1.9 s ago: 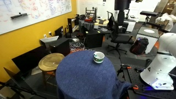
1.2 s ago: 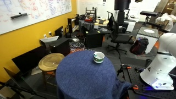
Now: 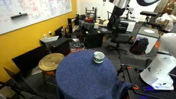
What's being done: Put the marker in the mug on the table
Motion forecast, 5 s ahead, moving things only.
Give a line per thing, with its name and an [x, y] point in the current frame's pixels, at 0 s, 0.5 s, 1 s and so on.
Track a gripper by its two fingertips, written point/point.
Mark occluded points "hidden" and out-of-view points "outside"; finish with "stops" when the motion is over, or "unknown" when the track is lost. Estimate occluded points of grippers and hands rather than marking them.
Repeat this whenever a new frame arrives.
gripper: [110, 24]/[112, 30] [111, 24]/[113, 30] [109, 26]/[113, 31] [108, 29]/[112, 34] [108, 29]/[112, 34] [107, 33]/[111, 38] [103, 37]/[107, 42] [101, 41]/[105, 46] [99, 46]/[103, 50] [98, 48]/[102, 52] [97, 50]/[100, 54]

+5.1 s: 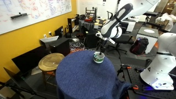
green and white marker: [98, 57] [98, 57] [98, 57] [98, 57] [98, 57] [98, 56] [98, 51] [93, 49] [88, 47] [83, 53] [82, 58]
gripper: [97, 50]/[100, 54] [96, 52]/[99, 56] [96, 54]/[97, 56] [95, 55]/[97, 57] [95, 56]/[96, 57] [96, 54]/[97, 56] [96, 50]/[97, 51] [93, 46]/[94, 47] [86, 45]/[87, 46] [79, 50]/[81, 52] [78, 57]/[79, 58]

